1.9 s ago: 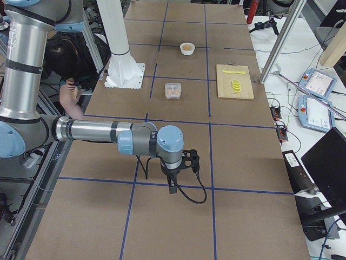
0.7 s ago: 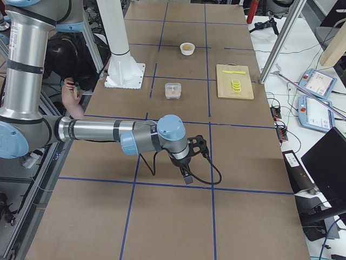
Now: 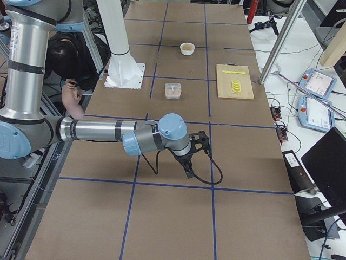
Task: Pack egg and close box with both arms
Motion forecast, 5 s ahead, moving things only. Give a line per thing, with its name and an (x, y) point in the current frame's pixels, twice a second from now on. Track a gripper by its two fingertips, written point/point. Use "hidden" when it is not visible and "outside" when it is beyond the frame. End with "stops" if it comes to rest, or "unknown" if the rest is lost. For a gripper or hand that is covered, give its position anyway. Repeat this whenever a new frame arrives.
robot's left gripper: outside (209, 5)/(202, 9) (202, 22)/(197, 25) (193, 35)/(191, 38) (189, 43)/(189, 46) (187, 45)/(187, 49) (186, 46)/(187, 50) (186, 47)/(186, 51) (185, 48)/(185, 53) stops

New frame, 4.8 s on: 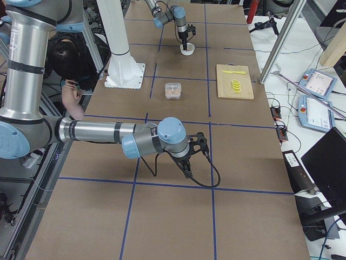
brown egg: (185, 49) (186, 49) (187, 47) (191, 44) (198, 42) (194, 50) (189, 59) (183, 69) (178, 75) (174, 80) (173, 82)
robot's left gripper: (186, 51)/(186, 55) (186, 51)/(186, 55) (186, 51)/(186, 54) (191, 46)/(191, 49) (200, 44)/(198, 47) (203, 49)/(199, 50) (194, 61)/(190, 62) (188, 70)/(182, 72) (181, 79)/(174, 80) (178, 82)/(172, 83) (176, 85)/(170, 86)

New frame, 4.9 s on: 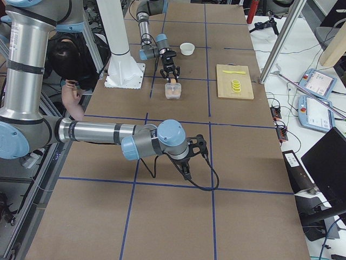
brown egg: (173, 82) (171, 83) (170, 85) (169, 85) (169, 86) stops
robot's left gripper: (177, 84)/(170, 86) (175, 86)/(169, 87) (173, 87)/(167, 88) (173, 87)/(166, 89) (173, 87)/(166, 89) (174, 86)/(165, 88) (175, 83)/(166, 84) (179, 73)/(168, 74) (195, 49)/(186, 51) (216, 18)/(211, 23) (215, 5)/(211, 11)

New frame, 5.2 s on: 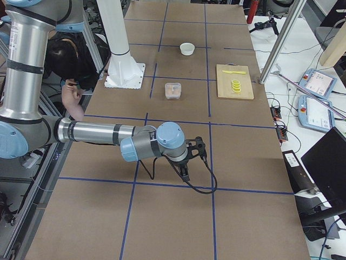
robot's left gripper: (213, 0)/(209, 7) outside/(197, 2) outside stops
robot's right gripper: (182, 158)/(187, 177) (184, 156)/(188, 175) (185, 136)/(188, 154) (184, 114)/(185, 128) (179, 96)/(179, 108) (176, 79)/(175, 90) (179, 79)/(177, 90) (187, 88)/(188, 98) (196, 111)/(199, 122) (192, 147)/(198, 162) (176, 171)/(177, 189)

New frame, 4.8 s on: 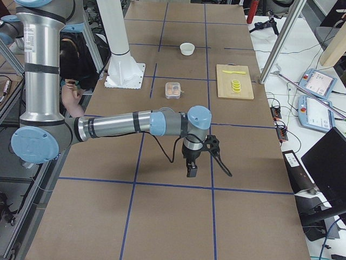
robot's right gripper: (182, 164)/(185, 182) (173, 172)/(172, 191) stops

